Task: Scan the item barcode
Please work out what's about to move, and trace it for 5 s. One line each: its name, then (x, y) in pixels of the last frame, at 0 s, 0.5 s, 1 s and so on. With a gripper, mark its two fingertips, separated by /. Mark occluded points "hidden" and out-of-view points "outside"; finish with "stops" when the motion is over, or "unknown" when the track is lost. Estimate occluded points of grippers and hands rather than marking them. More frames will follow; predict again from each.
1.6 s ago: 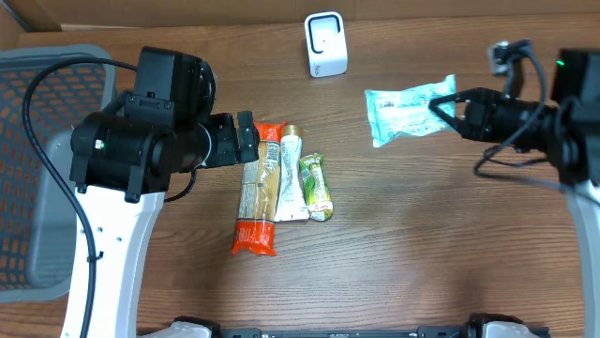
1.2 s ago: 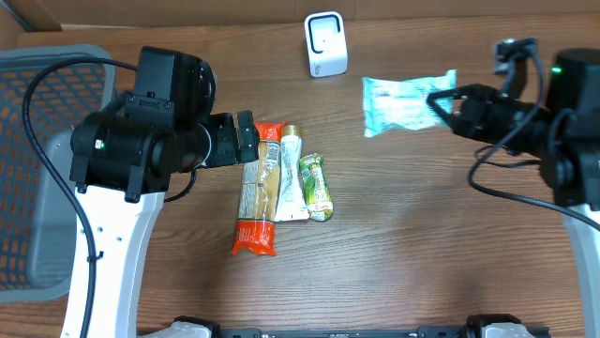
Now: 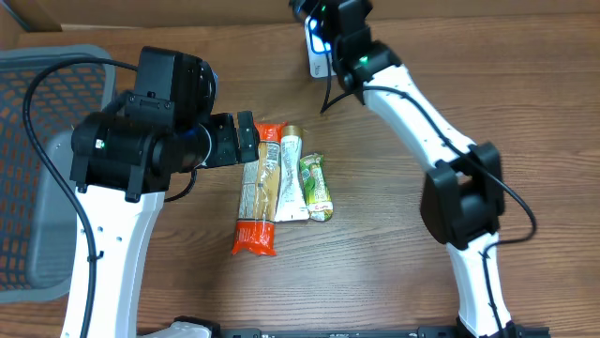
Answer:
teal wipes packet: hidden hidden hidden (332, 9) (330, 19) (326, 19) (326, 17) (365, 30) (428, 70) (458, 104) (487, 138)
robot's right gripper: outside (327, 5)/(327, 5) (333, 3)/(333, 3) (326, 10)/(326, 10) (326, 20)/(327, 19) (321, 17)/(321, 17) (321, 19)/(321, 19) (362, 11)/(362, 11) (501, 85)/(501, 85) (519, 144)/(534, 157) (484, 118)/(512, 147)

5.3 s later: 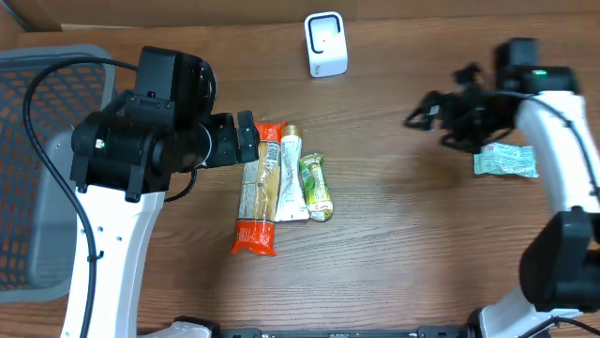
green snack pouch: (316, 187) (316, 187) (316, 187) (316, 188) (325, 175) (352, 134) (362, 101) (368, 88) (366, 69) (361, 19) (368, 14)
robot's right gripper: (403, 125)/(437, 141) (327, 196)/(360, 201) (314, 205)/(342, 209) (314, 202)/(334, 206) (323, 206)/(323, 206) (352, 156)/(352, 156) (361, 128)/(361, 127) (372, 116)/(371, 115) (369, 89)/(368, 89) (354, 36)/(354, 37) (358, 3)/(359, 3)

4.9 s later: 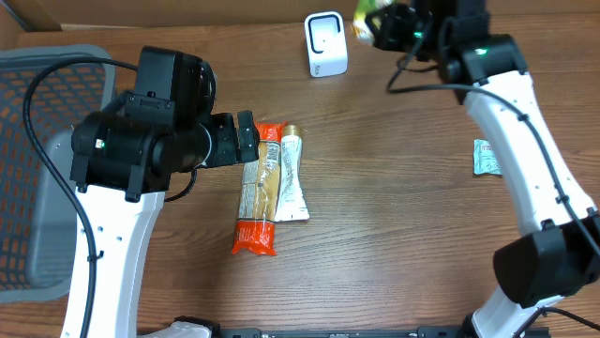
green snack pouch: (371, 13) (357, 17) (342, 21) (344, 23) (345, 25) (449, 74) (495, 122) (494, 130) stops
robot's right gripper: (366, 13)/(367, 13) (332, 14)/(333, 14) (356, 34)/(357, 33) (359, 36)/(359, 35) (363, 46)/(363, 46) (499, 58)/(500, 58) (491, 121)/(493, 126) (463, 120)/(477, 140) (354, 135)/(381, 142) (293, 177)/(317, 176) (292, 182)/(293, 182)

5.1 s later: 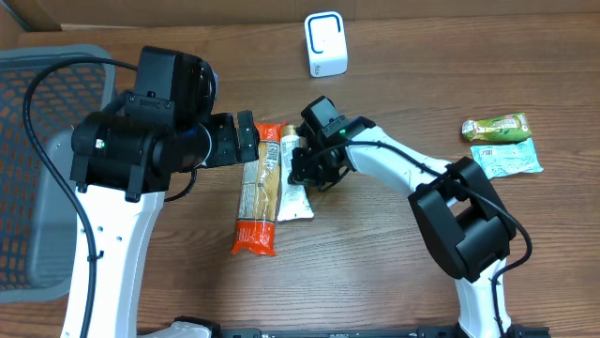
white tube with gold cap: (293, 174) (317, 159) (340, 144) (358, 117) (373, 83) (387, 49) (374, 38) (361, 28) (351, 25) (352, 37) (400, 48)
robot's right gripper: (292, 183)/(293, 183) (343, 149)/(343, 149) (348, 148)/(348, 148) (346, 148)/(347, 148) (351, 101)/(352, 101) (385, 55)/(386, 54) (371, 30)/(373, 30) (361, 20)/(362, 20) (359, 38)/(360, 38) (360, 39)/(361, 38) (377, 53)/(378, 53)

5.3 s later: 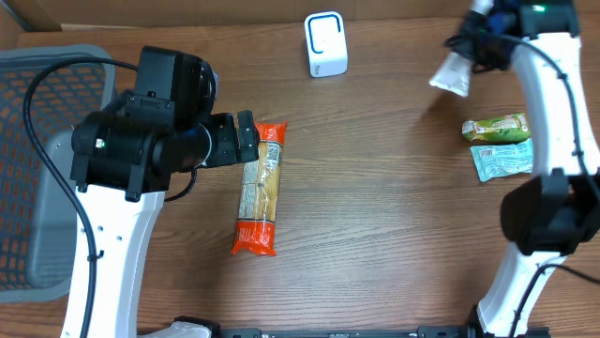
teal wipes packet: (506, 160) (511, 161) (518, 165) stops
green snack pouch: (496, 128) (500, 131) (506, 135) stops
white tube with gold cap: (467, 49) (477, 96) (483, 119) (484, 124) stops
orange-ended spaghetti pack: (260, 188) (260, 188) (260, 188) (260, 188) (260, 188) (260, 188) (272, 184) (299, 182) (341, 185) (348, 186) (348, 186)
robot's right gripper: (467, 50)/(468, 51) (477, 112)/(482, 117) (477, 112)/(496, 134) (351, 115)/(385, 131) (273, 173)/(300, 179) (255, 191)/(279, 198) (263, 195)/(268, 197) (308, 187)/(308, 187) (362, 188)/(362, 188) (336, 191)/(375, 181) (331, 206)/(367, 194)

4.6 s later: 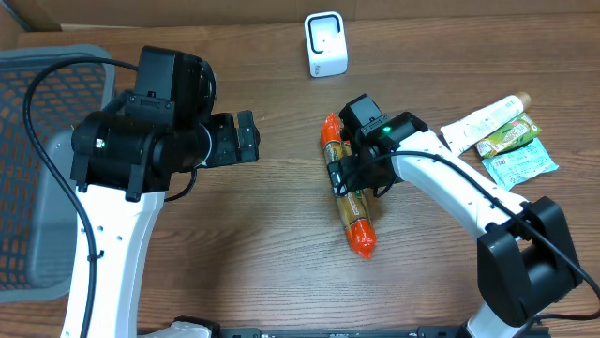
orange-ended spaghetti pack: (348, 186) (348, 186) (359, 181) (365, 151) (368, 121) (364, 92) (358, 70) (352, 48) (352, 38) (356, 34) (359, 32)
robot's right gripper: (335, 189)/(376, 179) (336, 206)/(363, 197) (352, 194)/(356, 194) (352, 164)/(355, 163) (354, 151)/(356, 149) (342, 120)/(343, 118) (328, 84)/(335, 83) (364, 58)/(368, 53) (365, 38)/(368, 33) (369, 40)/(371, 36) (374, 37)/(376, 32)

